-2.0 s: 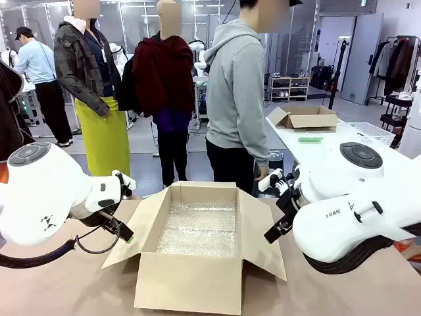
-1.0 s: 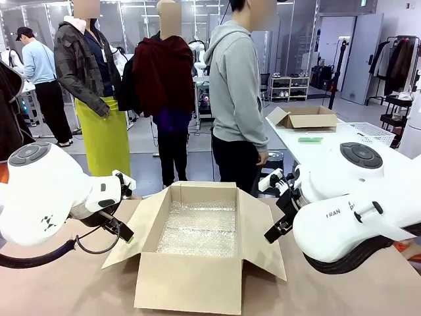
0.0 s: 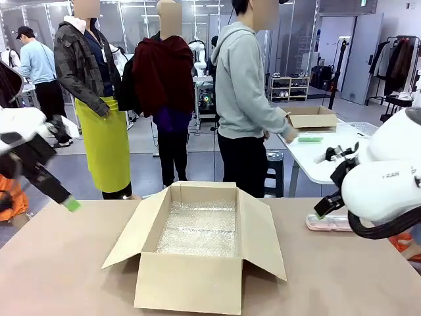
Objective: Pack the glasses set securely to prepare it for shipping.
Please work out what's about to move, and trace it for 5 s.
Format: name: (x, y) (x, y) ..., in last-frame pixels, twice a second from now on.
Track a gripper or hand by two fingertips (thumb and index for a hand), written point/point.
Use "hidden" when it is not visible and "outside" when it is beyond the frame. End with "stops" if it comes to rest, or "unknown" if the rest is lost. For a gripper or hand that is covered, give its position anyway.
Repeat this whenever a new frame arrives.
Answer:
green glasses case with clear lid: (310, 139) (310, 139) (310, 139) (307, 132) (301, 120) (296, 108) (294, 105) (295, 109) (289, 121) hidden hidden
human hand on the left: (296, 134)/(293, 140) (351, 123)/(350, 129) (371, 128)/(374, 132) (359, 126)/(363, 129) (332, 115)/(336, 119) (305, 104)/(309, 109) (294, 103)/(297, 108) (294, 107)/(296, 114) (290, 117)/(292, 124) (304, 115)/(306, 122) (305, 116)/(307, 123)
human hand on the right: (268, 134)/(266, 139) (293, 128)/(297, 130) (299, 133)/(304, 134) (296, 127)/(301, 128) (292, 114)/(297, 115) (287, 100)/(292, 101) (286, 98)/(292, 99) (288, 104)/(293, 104) (285, 114)/(291, 114) (298, 113)/(303, 118) (299, 114)/(304, 120)
robot's left gripper: (72, 209)/(59, 194) (58, 187)/(46, 174) stops
robot's right gripper: (346, 206)/(320, 216) (368, 203)/(340, 212) (372, 202)/(344, 210) (372, 202)/(344, 210) (377, 198)/(357, 212) (377, 187)/(375, 205) (373, 189)/(379, 209) (365, 183)/(375, 201) (351, 186)/(363, 202) (344, 197)/(354, 212) (333, 205)/(342, 221)

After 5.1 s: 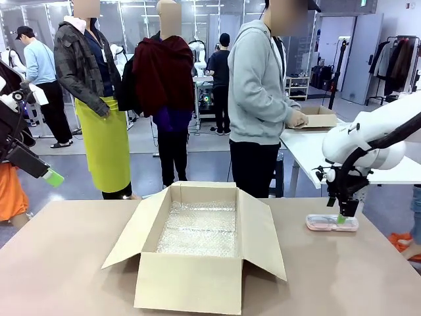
pink glasses case with clear lid: (332, 223) (332, 223) (332, 222) (332, 221) (334, 210) (331, 193) (320, 188) (308, 184) (287, 180) (252, 176) (221, 182)
green glasses case with clear lid: hidden hidden hidden hidden hidden (275, 133) (273, 141) (272, 150) (272, 157) (272, 160) (272, 164)
human hand on the left: (305, 117)/(307, 123) (296, 119)/(296, 126) (277, 125)/(278, 132) (263, 130)/(264, 139) (257, 143)/(255, 152) (250, 162)/(247, 170) (243, 167)/(240, 174) (236, 172)/(233, 178) (231, 173)/(227, 180) (229, 169)/(225, 176) (220, 169)/(216, 176)
human hand on the right: (298, 114)/(303, 120) (291, 120)/(296, 126) (274, 128)/(278, 134) (260, 131)/(264, 138) (261, 130)/(268, 135) (267, 133)/(277, 134) (267, 140)/(276, 142) (267, 148)/(275, 150) (267, 153)/(276, 157) (269, 155)/(277, 161) (269, 158)/(277, 165)
robot's right gripper: (331, 207)/(340, 223) (328, 213)/(337, 228) (328, 216)/(335, 230) (329, 223)/(332, 229) (329, 212)/(335, 222) (331, 186)/(338, 195) (329, 184)/(336, 193) (325, 183)/(332, 192) (283, 178)/(288, 186) (248, 174)/(250, 182) (219, 181)/(219, 189)

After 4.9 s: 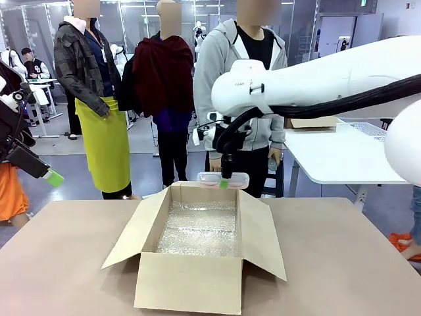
pink glasses case with clear lid: (223, 180) (213, 190) (205, 204) (206, 210) (207, 215) stops
human hand on the left: (222, 169)/(218, 176) (213, 171)/(209, 176) outside outside outside outside outside outside (226, 173)/(224, 180) stops
robot's right gripper: (223, 179)/(224, 187) (213, 190)/(212, 198) (205, 203)/(204, 212) (207, 209)/(206, 218) (208, 208)/(206, 220) (208, 206)/(206, 218) (208, 206)/(206, 218) (208, 206)/(206, 218) (211, 193)/(208, 205) (234, 180)/(230, 193) (285, 178)/(277, 193)

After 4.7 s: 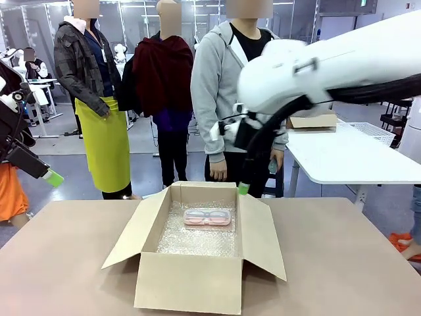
robot's right gripper: (251, 179)/(244, 193) (311, 177)/(301, 191) (336, 182)/(323, 196) stops

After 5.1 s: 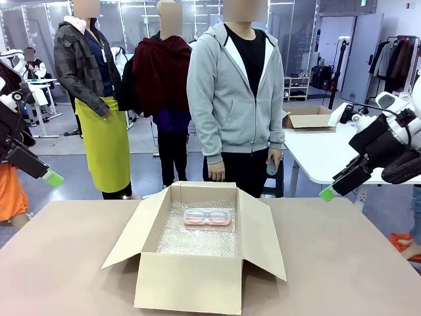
green glasses case with clear lid: (271, 167) (270, 166) (274, 156) (282, 159) (302, 191) (322, 223) stops
small bubble wrap sheet: (321, 153) (321, 153) (321, 153) (321, 153) (321, 153) (321, 153) (321, 153) (321, 153) (321, 153) (320, 154) (310, 154)
human hand on the left: (224, 173)/(222, 180) (223, 173)/(221, 180) (255, 156)/(257, 167) (277, 153)/(278, 165) (294, 183)/(292, 197) (310, 213)/(307, 230) (289, 202)/(279, 212) (267, 178)/(262, 184) (284, 164)/(280, 170) (312, 157)/(314, 163) (311, 151)/(313, 156)
human hand on the right: (268, 161)/(276, 169) (267, 161)/(276, 169) (272, 150)/(279, 161) (280, 151)/(287, 155) outside outside outside (269, 151)/(270, 157) outside outside outside
robot's right gripper: (336, 182)/(324, 197) (336, 182)/(324, 197) (336, 182)/(324, 197) (336, 182)/(324, 197) (336, 182)/(324, 197) (336, 182)/(324, 197) (336, 182)/(324, 197) (337, 183)/(324, 197) (343, 178)/(331, 191) (344, 179)/(333, 189) (335, 190)/(334, 204)

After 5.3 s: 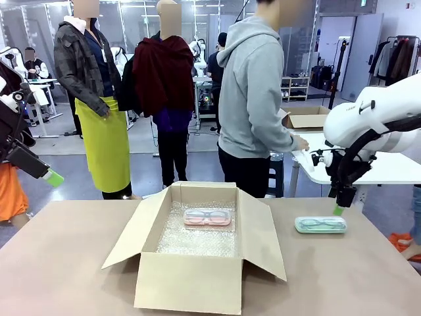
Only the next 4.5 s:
green glasses case with clear lid: (320, 225) (320, 225) (320, 225) (320, 225) (320, 225) (320, 225) (320, 221) (323, 206) (324, 196) (322, 194)
small bubble wrap sheet: (303, 154) (300, 145) (297, 137) (309, 142) (312, 141) (314, 140) (311, 133) (305, 131) (297, 125) (293, 116)
human hand on the left: (308, 144)/(307, 149) (319, 145)/(319, 152) (314, 138)/(309, 145) (326, 144)/(324, 151) outside outside (327, 143)/(326, 150) outside outside outside
human hand on the right: outside (283, 112)/(287, 116) (285, 107)/(291, 110) (305, 123)/(310, 128) outside outside outside (298, 112)/(304, 115) outside outside
robot's right gripper: (332, 198)/(336, 213) (334, 202)/(341, 218) (325, 201)/(332, 218) (322, 212)/(330, 229) (320, 217)/(328, 234) (319, 223)/(325, 236) (320, 223)/(323, 231) (321, 207)/(326, 218) (322, 195)/(327, 205) (323, 195)/(327, 205)

